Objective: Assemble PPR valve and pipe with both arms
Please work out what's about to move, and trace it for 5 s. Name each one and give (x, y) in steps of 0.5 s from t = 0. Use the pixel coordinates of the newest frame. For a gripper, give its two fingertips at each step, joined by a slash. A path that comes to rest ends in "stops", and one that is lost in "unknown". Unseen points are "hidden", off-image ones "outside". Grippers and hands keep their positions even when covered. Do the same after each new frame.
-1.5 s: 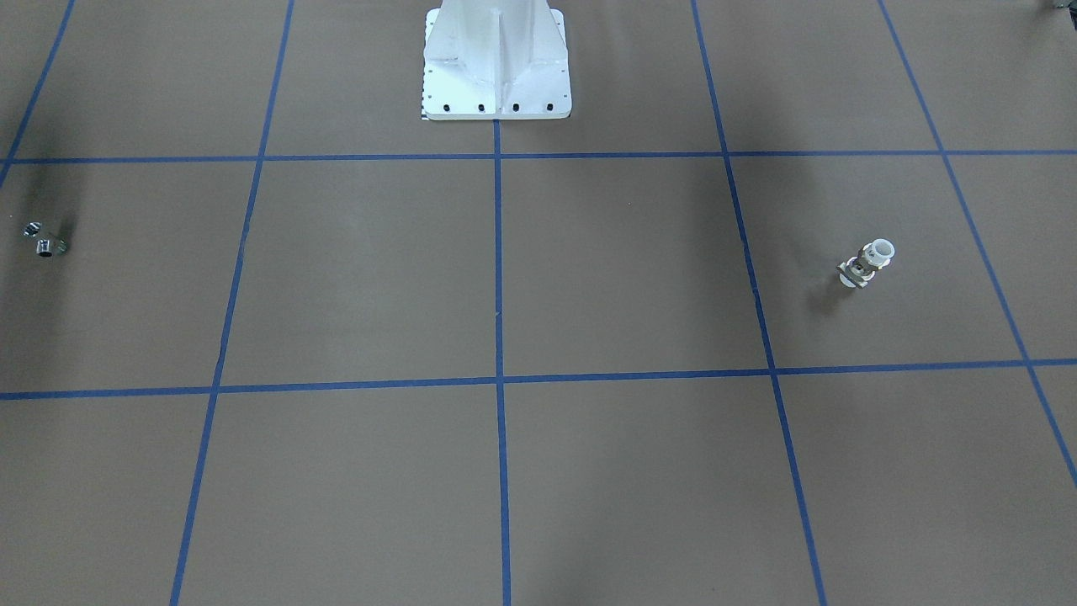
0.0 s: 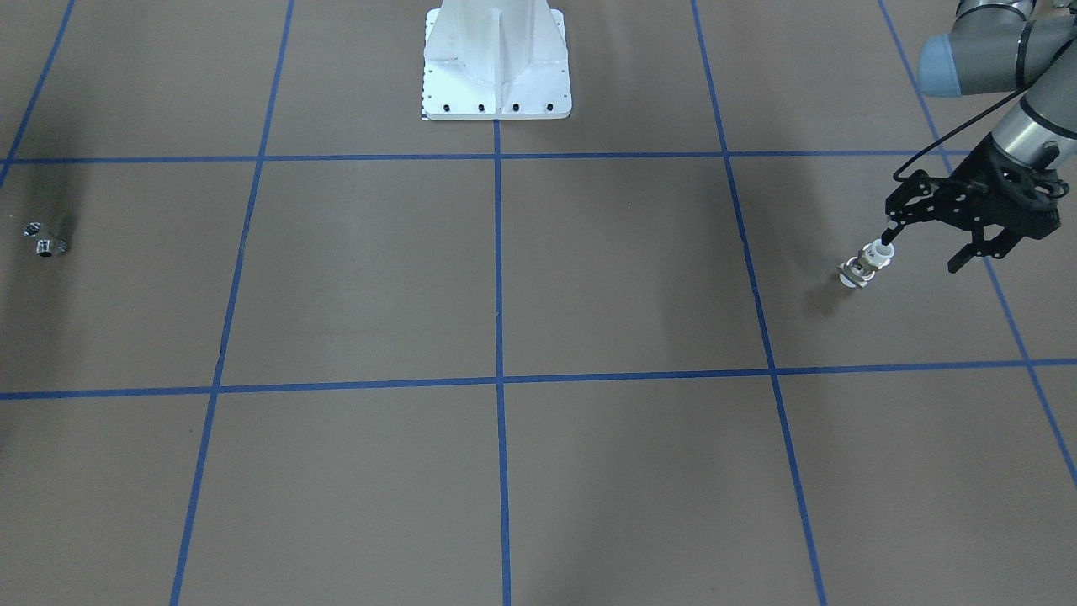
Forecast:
white PPR valve: (867, 264) (867, 264) (867, 264) (867, 264) (866, 264) (863, 264) (845, 267) (757, 272) (609, 262) (528, 259) (500, 262)
robot's left gripper: (939, 269)/(877, 245) (917, 272)/(858, 251) (904, 275)/(846, 254) (892, 273)/(847, 255) (884, 271)/(847, 256) (877, 270)/(850, 258) (861, 271)/(833, 260) (771, 285)/(743, 275) (605, 255)/(577, 249) (525, 263)/(496, 259) (517, 265)/(488, 261)

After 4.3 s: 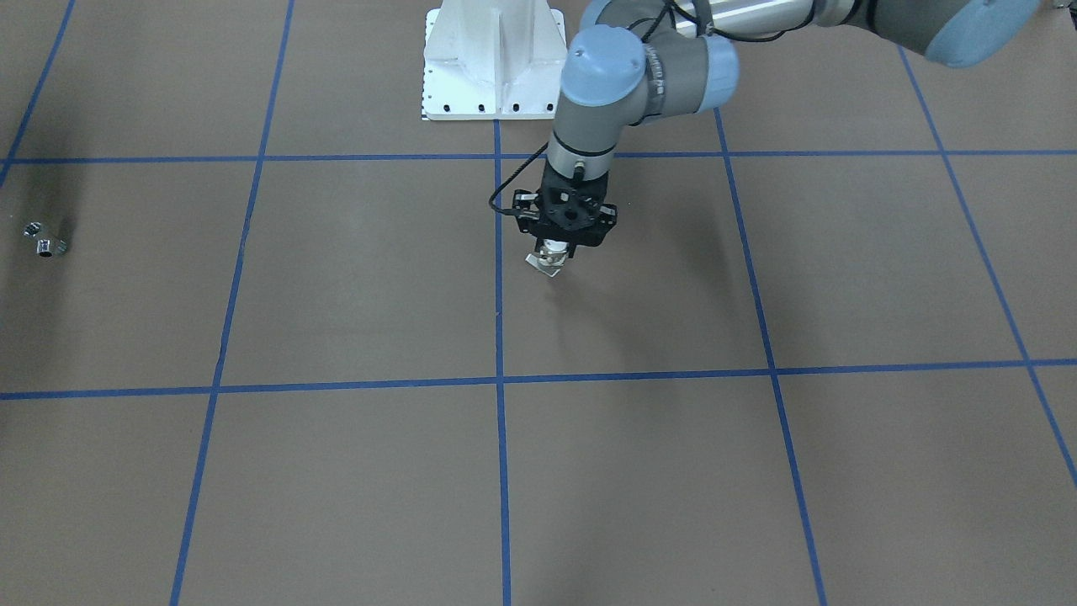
white PPR valve: (550, 254) (501, 264) (499, 260) stops
robot's left gripper: (541, 258)/(512, 254) (518, 265)/(490, 261) (516, 264)/(487, 260) (517, 257)/(476, 251) (523, 253)/(465, 243) (605, 221)/(543, 204) (856, 240)/(781, 214) outside outside outside outside
robot's right gripper: outside outside outside outside outside outside outside outside (29, 235)/outside (55, 236)/outside (60, 229)/(6, 243)

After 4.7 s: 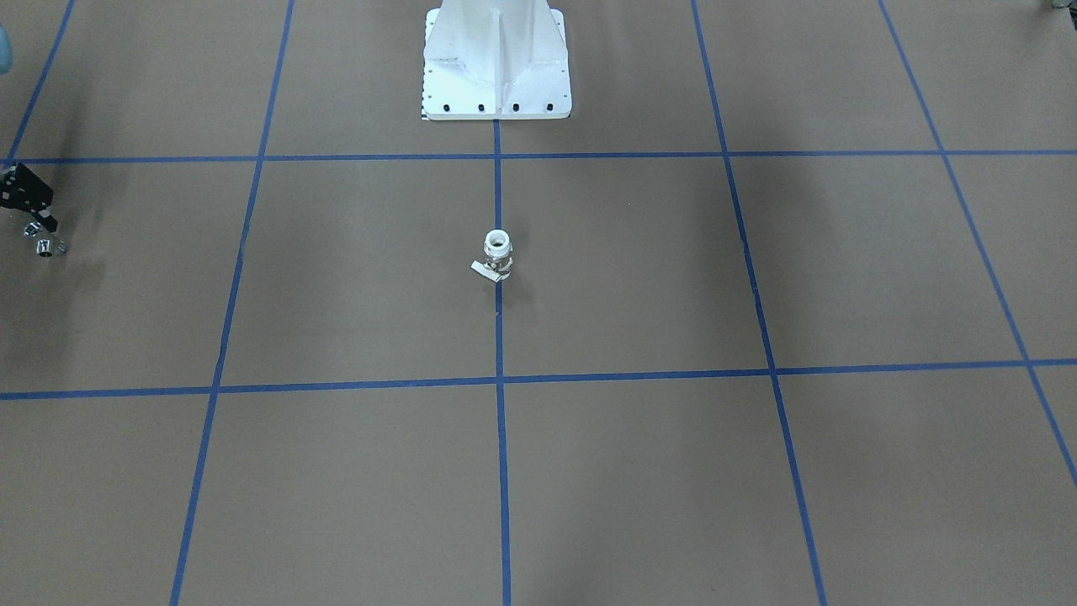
small chrome pipe fitting: (45, 241) (45, 241) (45, 241) (48, 242) (51, 245) (68, 261) (96, 288) (123, 302) (241, 289) (358, 275) (475, 261)
robot's right gripper: (57, 230)/outside (61, 232)/(21, 243) (64, 234)/(30, 244) (62, 235)/(32, 244) (56, 239)/(38, 243) (74, 252)/(56, 258) (104, 282)/(85, 289) (171, 314)/(152, 319) (344, 321)/(324, 321) (455, 304)/(436, 301) (488, 272)/(470, 266)

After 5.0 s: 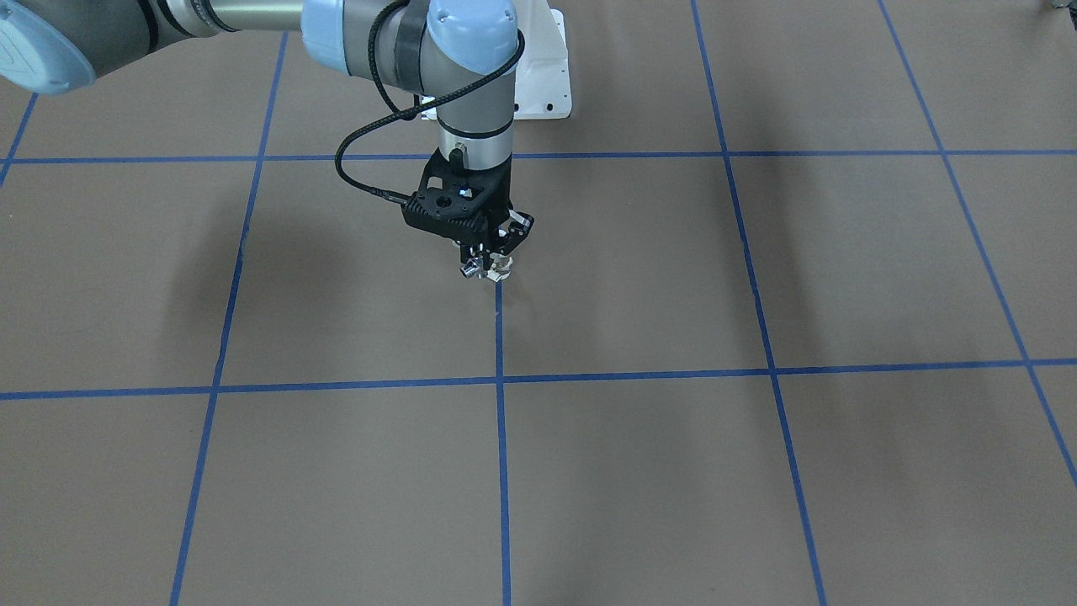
small chrome pipe fitting: (476, 261) (482, 245) (488, 230) stops
robot's right gripper: (488, 271)/(470, 266) (496, 243)/(479, 237) (500, 236)/(483, 231) (508, 226)/(490, 221) (505, 230)/(487, 225) stops

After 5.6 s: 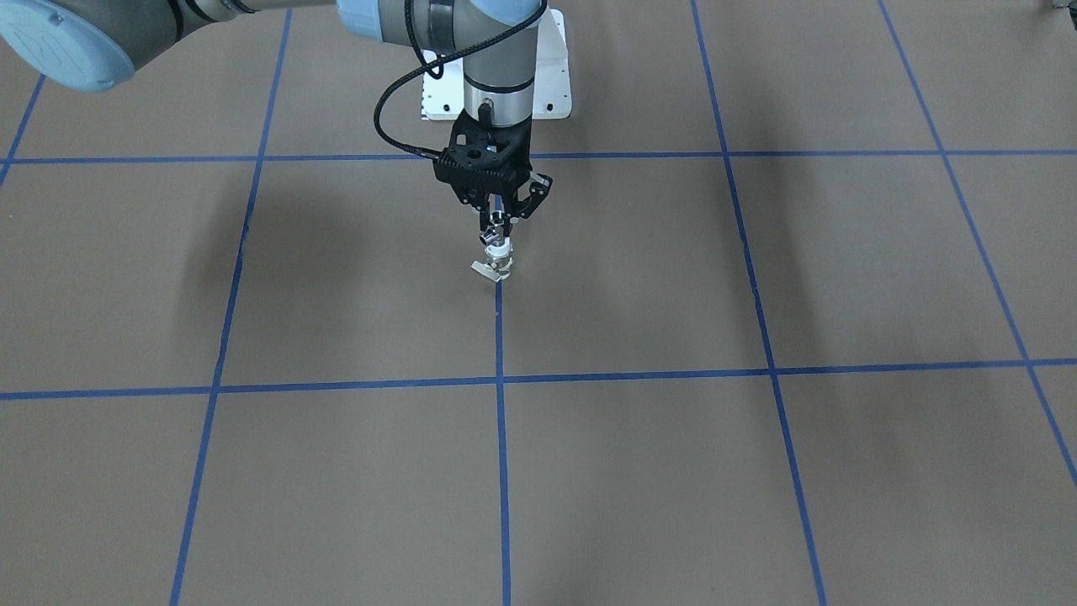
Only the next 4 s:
robot's right gripper: (508, 236)/(489, 231) (528, 235)/(472, 223) (520, 248)/(455, 235) (398, 309)/(320, 299) (99, 333)/(2, 342) outside outside outside outside

